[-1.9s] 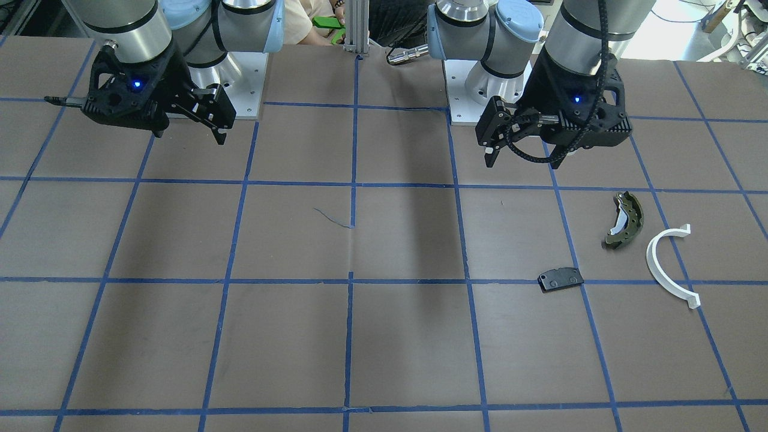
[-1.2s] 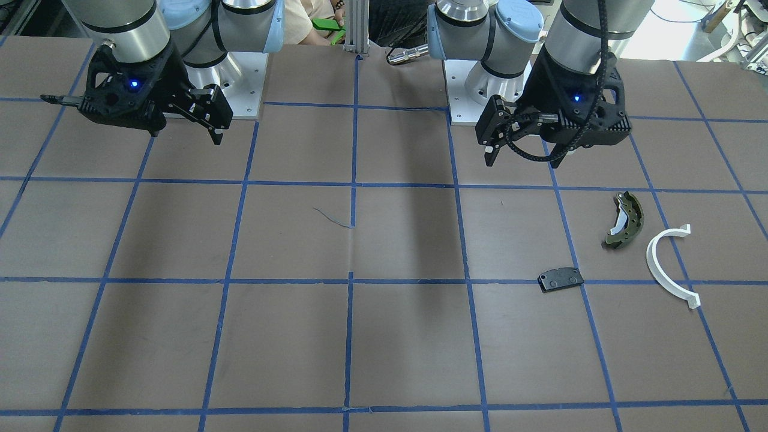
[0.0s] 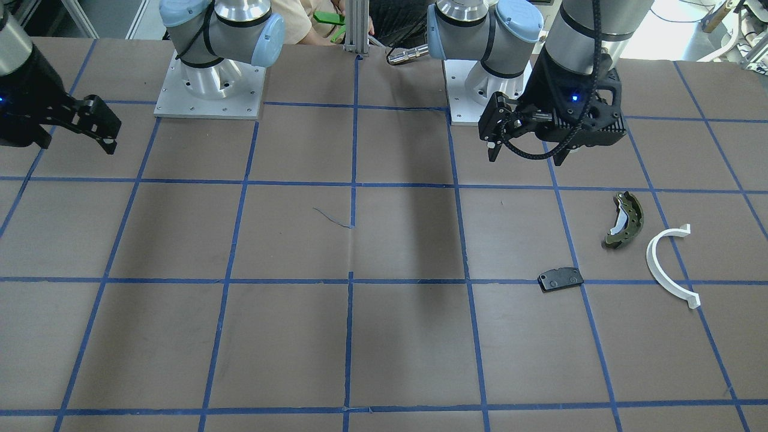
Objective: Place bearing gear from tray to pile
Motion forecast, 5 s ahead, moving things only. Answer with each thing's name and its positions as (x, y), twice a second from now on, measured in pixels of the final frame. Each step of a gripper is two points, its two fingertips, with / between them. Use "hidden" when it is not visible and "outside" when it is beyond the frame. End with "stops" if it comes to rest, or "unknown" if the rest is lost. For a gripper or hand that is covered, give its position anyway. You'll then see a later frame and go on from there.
robot's right gripper: (115, 150)/(54, 144) (27, 165)/outside outside outside outside outside outside outside outside outside outside

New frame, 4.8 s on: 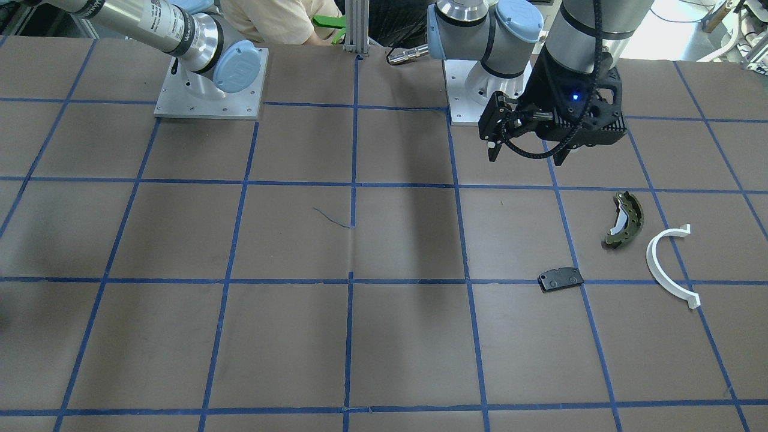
robot's left gripper: (552, 161)/(493, 158) (552, 161)/(493, 158) (552, 161)/(493, 158) (553, 162)/(493, 158) (553, 162)/(494, 158) (553, 162)/(494, 158) (552, 162)/(493, 158) (552, 161)/(493, 157) (531, 165)/(475, 162) (453, 194)/(404, 193) (409, 216)/(366, 216)
robot's right gripper: outside outside outside (77, 294)/(62, 295) (242, 286)/(229, 285) (330, 255)/(318, 253) (364, 247)/(354, 245) (374, 239)/(361, 238) (376, 249)/(333, 245) (287, 253)/(238, 251) (203, 247)/(152, 250)

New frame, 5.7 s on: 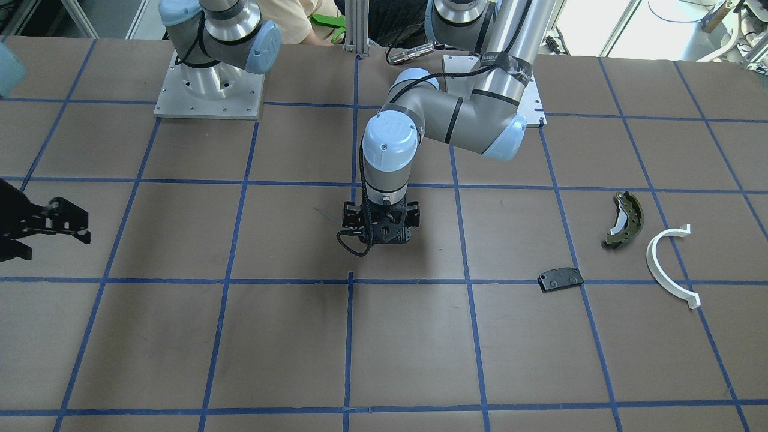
robot's left gripper: (400, 232)/(360, 233) (395, 236)/(356, 237) (389, 240)/(357, 240) (378, 242)/(367, 241) (395, 238)/(384, 239) (475, 236)/(465, 237) (554, 228)/(544, 228) (569, 228)/(559, 227) (569, 229)/(553, 228) (590, 231)/(550, 228) (618, 220)/(570, 217)
robot's right gripper: (78, 238)/(23, 252) (3, 213)/outside outside outside outside outside outside outside outside outside outside

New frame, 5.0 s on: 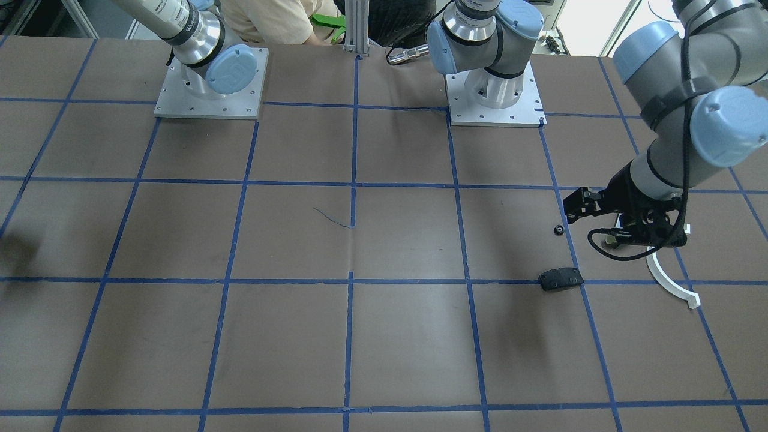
small black bearing gear: hidden hidden (131, 270) (180, 270) (236, 270) hidden hidden hidden hidden (376, 257) (376, 257)
robot's left gripper: (616, 222)/(569, 219) (599, 173)/(542, 169) (556, 156)/(501, 157) (538, 159)/(484, 159) (536, 156)/(482, 154) (539, 155)/(485, 153) (543, 153)/(487, 151) (536, 156)/(482, 154) (473, 194)/(424, 195) (406, 224)/(362, 227) (395, 235)/(354, 237)
robot's right gripper: outside outside (94, 259)/(83, 261) (195, 262)/(184, 262) (295, 260)/(284, 258) (356, 254)/(346, 252) (379, 249)/(369, 247) (380, 254)/(345, 249) (301, 253)/(255, 247) (224, 205)/(170, 200) (202, 163)/(145, 157)

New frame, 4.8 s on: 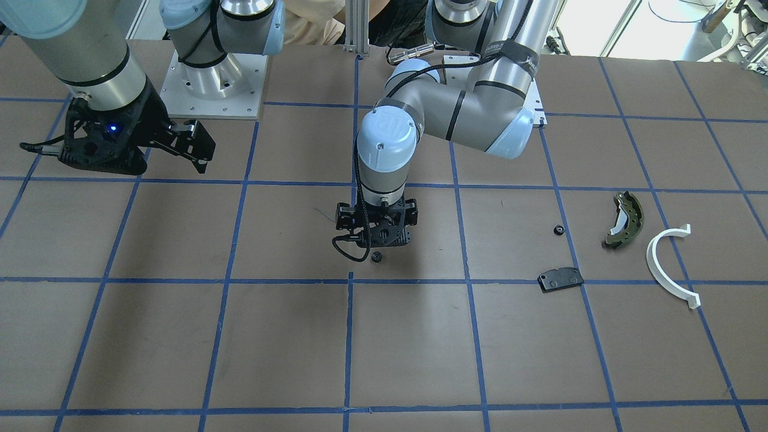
small black bearing gear: (376, 257) hidden hidden hidden hidden hidden hidden hidden hidden hidden (574, 226)
robot's left gripper: (397, 230)/(354, 233) (392, 247)/(351, 249) (392, 255)/(352, 256) (389, 258)/(363, 259) (386, 258)/(375, 259) (431, 237)/(420, 237) (513, 215)/(502, 215) (580, 219)/(570, 219) (581, 225)/(572, 225) (586, 225)/(567, 225) (603, 226)/(562, 224)
robot's right gripper: (204, 170)/(147, 164) (202, 160)/(144, 154) (204, 156)/(146, 151) (205, 155)/(148, 149) stops

